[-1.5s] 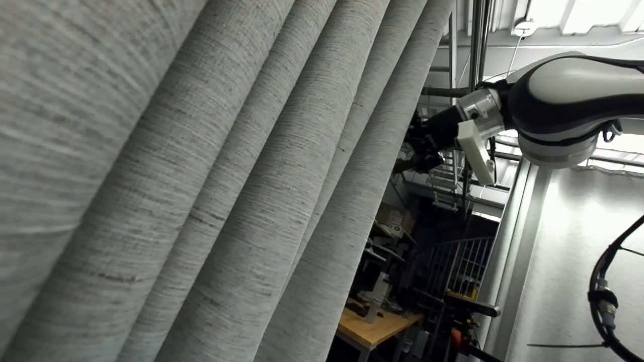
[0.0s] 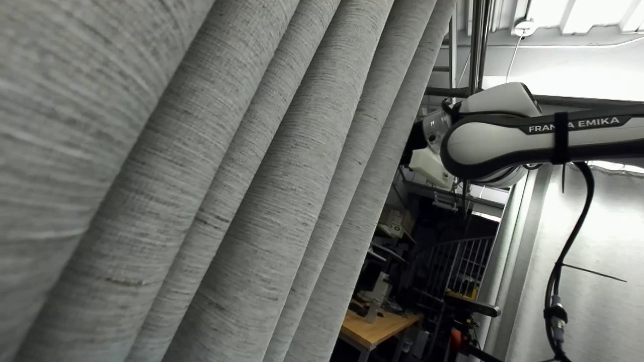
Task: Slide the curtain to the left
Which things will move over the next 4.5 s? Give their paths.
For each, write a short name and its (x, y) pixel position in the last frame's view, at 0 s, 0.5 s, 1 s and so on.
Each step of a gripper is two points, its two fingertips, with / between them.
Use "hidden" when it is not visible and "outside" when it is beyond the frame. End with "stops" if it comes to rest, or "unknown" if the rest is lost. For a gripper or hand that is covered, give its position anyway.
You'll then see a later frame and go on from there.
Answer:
gray curtain: (200, 171) (191, 169) (168, 168) (145, 164) (105, 150) (65, 107) (53, 92) (41, 79) (41, 73) (40, 67)
gripper: (373, 162)/(359, 154) (334, 134)/(333, 133) (269, 42)/(269, 41) outside outside outside outside outside outside outside

